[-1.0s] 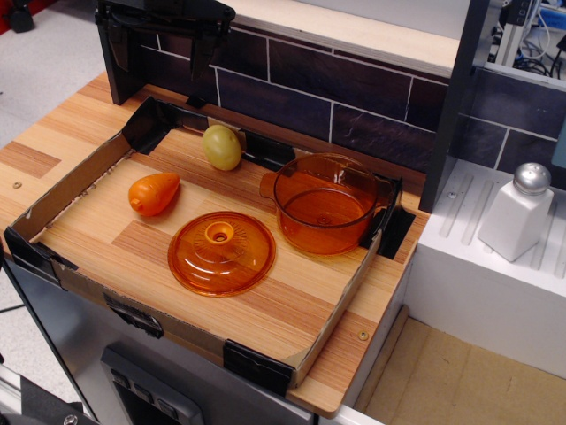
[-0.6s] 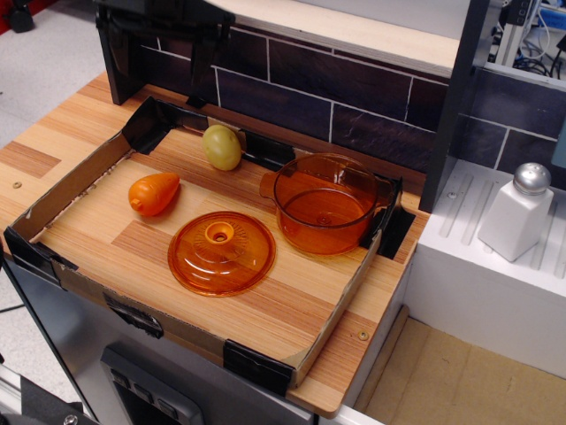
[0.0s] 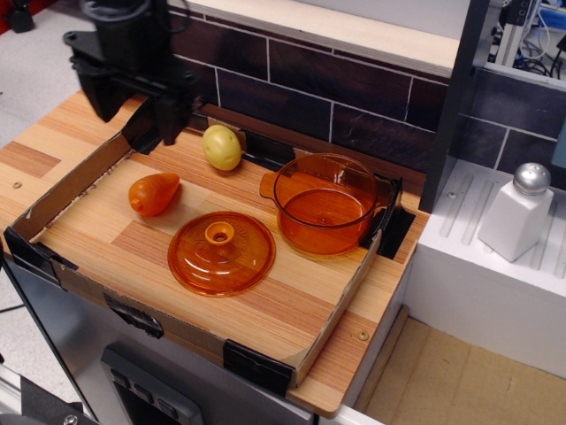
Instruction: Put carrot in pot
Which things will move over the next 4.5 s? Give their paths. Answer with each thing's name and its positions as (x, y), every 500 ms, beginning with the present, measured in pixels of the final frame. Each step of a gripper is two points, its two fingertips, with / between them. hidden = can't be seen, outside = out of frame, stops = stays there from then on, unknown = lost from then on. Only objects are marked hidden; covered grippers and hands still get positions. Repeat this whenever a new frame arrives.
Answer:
orange toy carrot: (154, 193) (154, 193) (154, 193) (154, 191) (154, 178) (206, 136) (294, 129) (328, 168) (343, 196) (312, 212)
black robot gripper: (106, 120)/(169, 143) (97, 155)/(154, 179) (107, 189)/(163, 212) (117, 202)/(169, 224) (125, 192)/(166, 208) (176, 154)/(224, 167) (263, 149)/(316, 161) (293, 177)/(347, 193) (288, 173)/(359, 190) (262, 81)/(339, 94)

